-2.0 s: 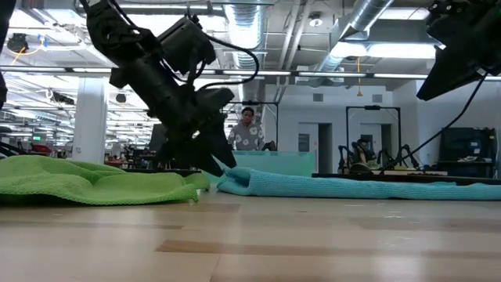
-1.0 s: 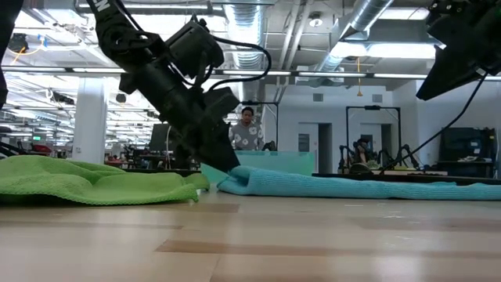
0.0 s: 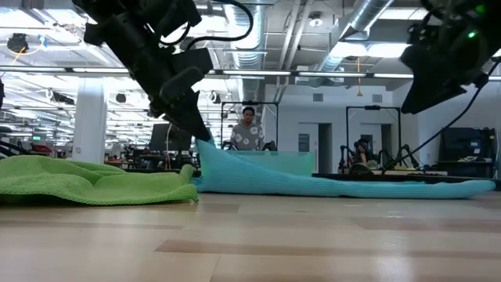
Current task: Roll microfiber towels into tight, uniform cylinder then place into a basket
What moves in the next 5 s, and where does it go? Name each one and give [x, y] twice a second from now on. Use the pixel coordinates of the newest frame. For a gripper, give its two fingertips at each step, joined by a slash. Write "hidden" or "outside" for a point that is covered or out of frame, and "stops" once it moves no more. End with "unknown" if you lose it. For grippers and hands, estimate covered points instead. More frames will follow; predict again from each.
robot's right gripper: [404, 116]/[415, 116] [410, 136]/[420, 136] [421, 146]/[430, 143] [433, 166]/[439, 165] [406, 160]/[412, 161] [414, 184]/[422, 181] [418, 197]/[424, 194] [429, 193]/[429, 193] [418, 190]/[424, 188] [422, 193]/[430, 191] [431, 193]/[431, 192]

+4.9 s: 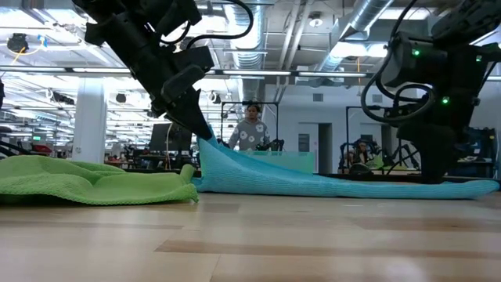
blue microfiber towel: [324, 181] [324, 179] [323, 180] [323, 180] [320, 178] [315, 173] [312, 169] [310, 168] [299, 162] [295, 158] [290, 155]
robot's left gripper: [210, 138]/[210, 138] [210, 138]/[210, 138] [210, 137]/[211, 137] [226, 121]/[226, 121] [233, 109]/[233, 109] [239, 98]/[239, 98] [242, 91]/[242, 91] [240, 92]/[240, 92] [235, 64]/[235, 64] [233, 59]/[233, 59] [223, 60]/[223, 60]
robot's right gripper: [430, 193]/[431, 192] [439, 190]/[440, 190] [431, 181]/[434, 180] [334, 121]/[335, 122] [311, 145]/[312, 142] [295, 158]/[295, 152] [301, 167]/[300, 164] [325, 186]/[323, 181] [337, 187]/[335, 184] [362, 193]/[360, 190] [385, 192]/[384, 189]

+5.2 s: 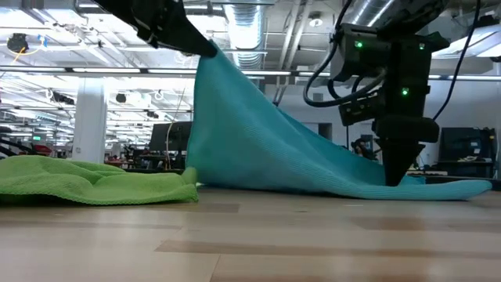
blue microfiber towel: [286, 154] [289, 152] [293, 151] [301, 149] [324, 132] [324, 124] [327, 108] [327, 105] [330, 118] [345, 136] [351, 165]
robot's left gripper: [216, 53]/[216, 53] [215, 50]/[215, 50] [215, 50]/[215, 50] [214, 53]/[214, 53] [229, 34]/[229, 34] [240, 31]/[240, 31] [251, 0]/[251, 0] [248, 31]/[248, 31] [228, 57]/[228, 57] [210, 85]/[210, 84] [186, 150]/[186, 150]
robot's right gripper: [392, 193]/[391, 190] [418, 195]/[416, 190] [437, 193]/[434, 189] [430, 168]/[430, 168] [466, 123]/[466, 123] [462, 94]/[462, 94] [419, 33]/[419, 33] [417, 26]/[417, 26] [444, 65]/[444, 65] outside outside

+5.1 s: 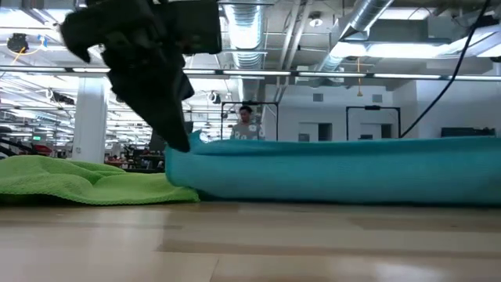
blue microfiber towel: [352, 172] [346, 170] [340, 169] [336, 169] [337, 174] [343, 185] stops
robot's left gripper: [177, 156]/[177, 156] [198, 142]/[198, 142] [193, 146]/[193, 146] [200, 143]/[200, 143] [202, 144]/[202, 144] [199, 143]/[201, 148] [196, 151]/[196, 155] [198, 151]/[198, 155] [202, 161]/[202, 165] [246, 154]/[248, 156] [243, 195]/[245, 198]
robot's right gripper: outside outside [469, 141]/[469, 141] [459, 165]/[459, 165] [446, 174]/[446, 174] [444, 175]/[444, 174] [447, 179]/[447, 173] [438, 141]/[441, 129] [421, 124]/[426, 126] [432, 170]/[439, 169] [449, 195]/[453, 192]

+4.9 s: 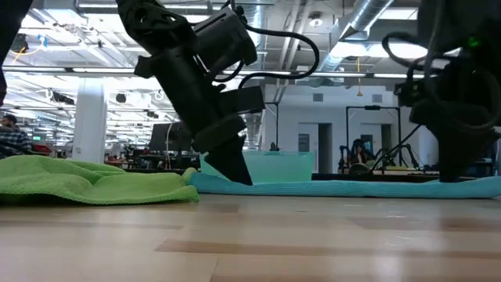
blue microfiber towel: [344, 188] [332, 189] [309, 192] [309, 192] [312, 192] [344, 195] [396, 201] [448, 206] stops
robot's left gripper: [243, 194]/[246, 197] [244, 199]/[248, 199] [244, 164]/[243, 162] [207, 111]/[207, 112] [203, 118]/[203, 120] [206, 119]/[208, 122] [209, 119]/[210, 121] [211, 120]/[213, 122] stops
robot's right gripper: [447, 190]/[452, 188] [434, 197]/[434, 197] [398, 165]/[399, 164] [308, 126]/[308, 126] [295, 183]/[296, 183] [404, 223]/[404, 223] outside outside [400, 102]/[401, 102] [387, 143]/[388, 143] [381, 165]/[381, 165]

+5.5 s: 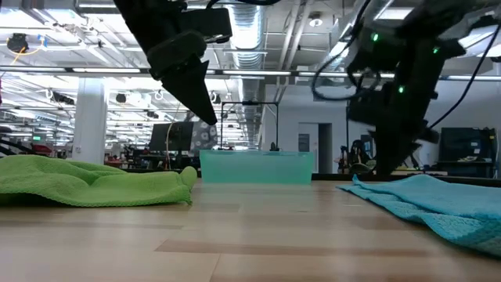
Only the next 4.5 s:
blue microfiber towel: [448, 206] [431, 204] [414, 202] [411, 201] [411, 201] [396, 202] [372, 203] [348, 203] [331, 204] [331, 204]
robot's left gripper: [212, 123]/[214, 125] [211, 124]/[213, 125] [225, 127]/[228, 128] [297, 135]/[304, 137] [338, 155]/[348, 158] [334, 192]/[342, 197] [290, 206]/[292, 216] [264, 194]/[264, 203] [242, 123]/[239, 131] [211, 103]/[197, 112]
robot's right gripper: [380, 184]/[381, 184] [334, 195]/[335, 195] [302, 155]/[303, 156] [354, 99]/[355, 99] [358, 99]/[359, 99] [357, 98]/[358, 99] [358, 98]/[359, 99] [361, 98]/[362, 99] [365, 75]/[366, 76] [402, 26]/[401, 29]

